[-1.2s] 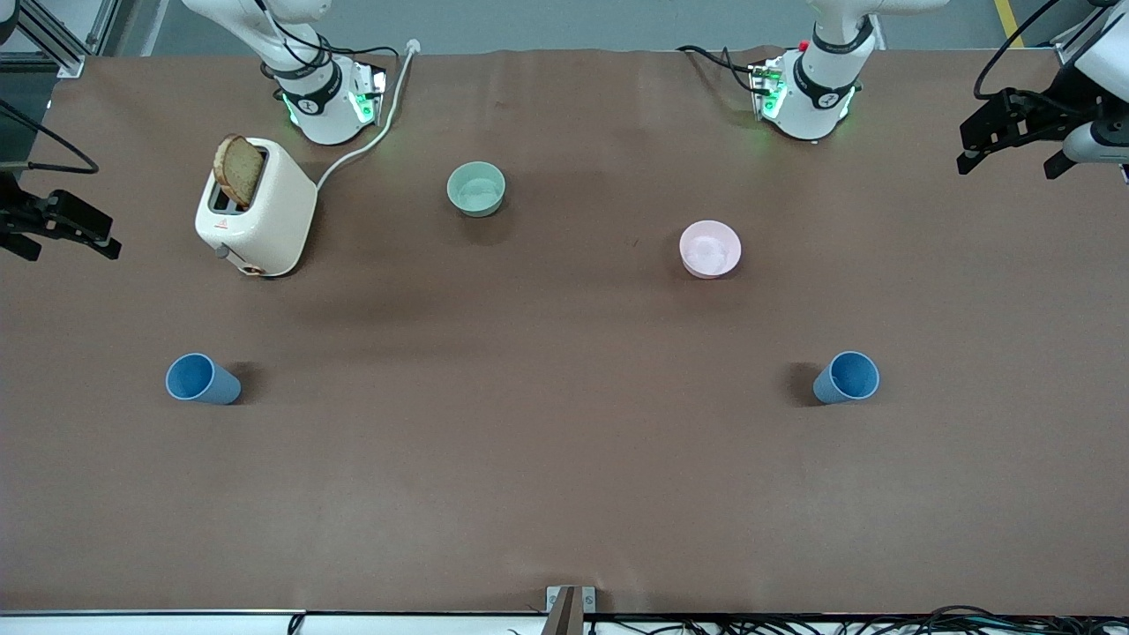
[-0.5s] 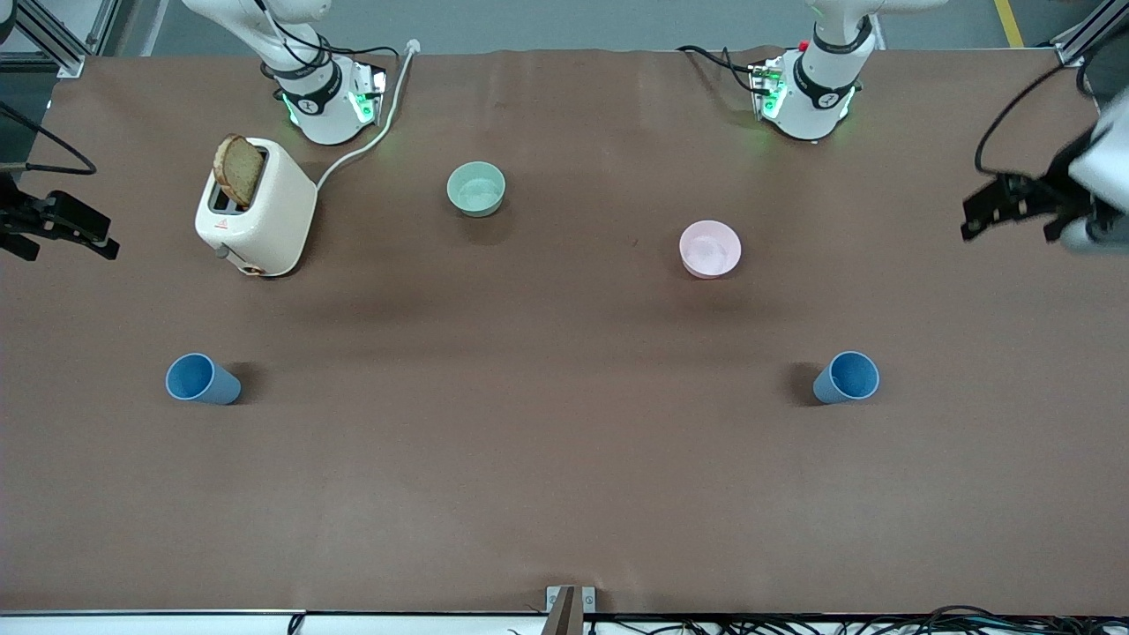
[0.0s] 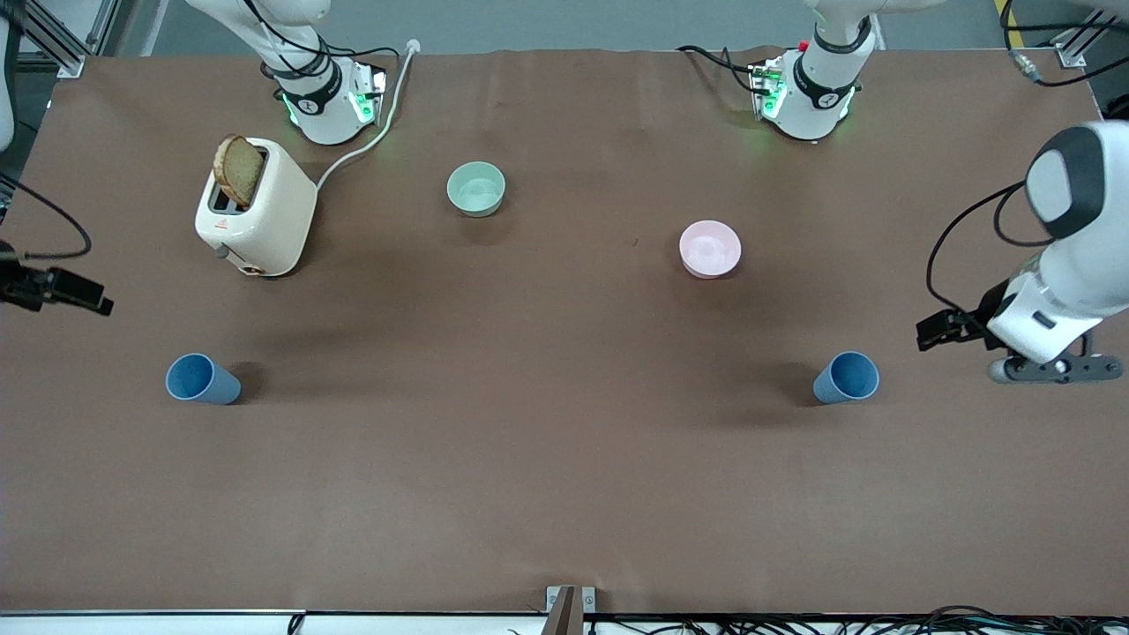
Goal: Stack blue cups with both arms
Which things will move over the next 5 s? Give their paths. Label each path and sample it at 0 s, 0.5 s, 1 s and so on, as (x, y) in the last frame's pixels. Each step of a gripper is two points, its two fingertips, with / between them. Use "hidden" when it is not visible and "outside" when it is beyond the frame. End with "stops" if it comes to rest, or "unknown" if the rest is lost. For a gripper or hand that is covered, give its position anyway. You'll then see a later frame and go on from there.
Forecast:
blue cup: (847, 377) (847, 377) (847, 376) (836, 376) (771, 363) (661, 334) (555, 308) (532, 304) (535, 307) stops
blue cup: (203, 379) (203, 379) (205, 379) (205, 379) (202, 379) (188, 377) (166, 373) (143, 323) (144, 276) (171, 281) (241, 294)
robot's left gripper: (925, 344)/(986, 342) (881, 367)/(929, 366) (867, 373)/(890, 372) (869, 378)/(872, 377) (794, 358)/(796, 358) (664, 322)/(667, 321) (568, 300)/(571, 299) (545, 290)/(547, 289) (548, 297)/(553, 295) (548, 329)/(583, 313) (728, 369)/(785, 346)
robot's right gripper: (43, 305)/(108, 309) (76, 368)/(130, 372) (133, 383)/(180, 387) (160, 376)/(196, 379) (182, 376)/(184, 376) (168, 381)/(170, 381) (142, 375)/(144, 375) (118, 323)/(121, 323) (121, 273)/(124, 273) (139, 281)/(142, 281) (219, 294)/(222, 294)

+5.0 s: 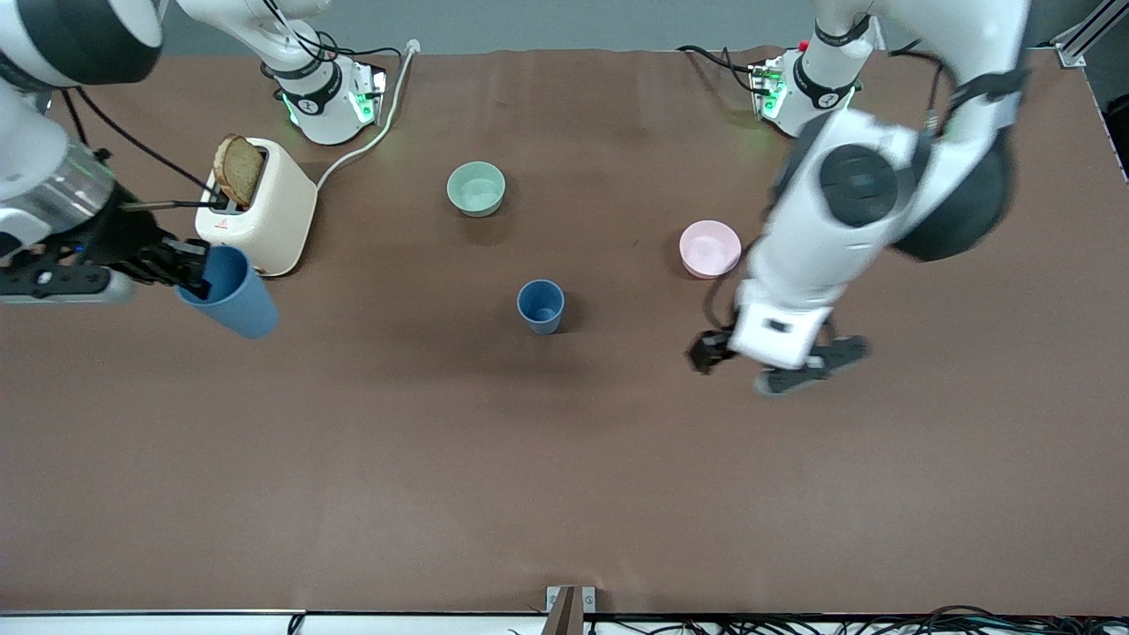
blue cup: (228, 293) (384, 306) (510, 284) (547, 268) (554, 276) (561, 285) stops
robot's left gripper: (707, 369)/(763, 346) (871, 321)/(942, 308) (951, 256)/(1029, 250) (948, 225)/(1025, 222) (940, 230)/(1015, 227) (939, 231)/(1014, 228) (943, 230)/(1018, 228) (950, 224)/(1025, 221) stops
robot's right gripper: (207, 293)/(210, 293) (361, 307)/(364, 307) (488, 281)/(491, 281) (520, 269)/(523, 269) (527, 283)/(530, 283) (525, 287)/(528, 286) (510, 285)/(541, 283) (411, 285)/(467, 283) (208, 295)/(267, 300) (36, 290)/(102, 296) outside/(63, 230)

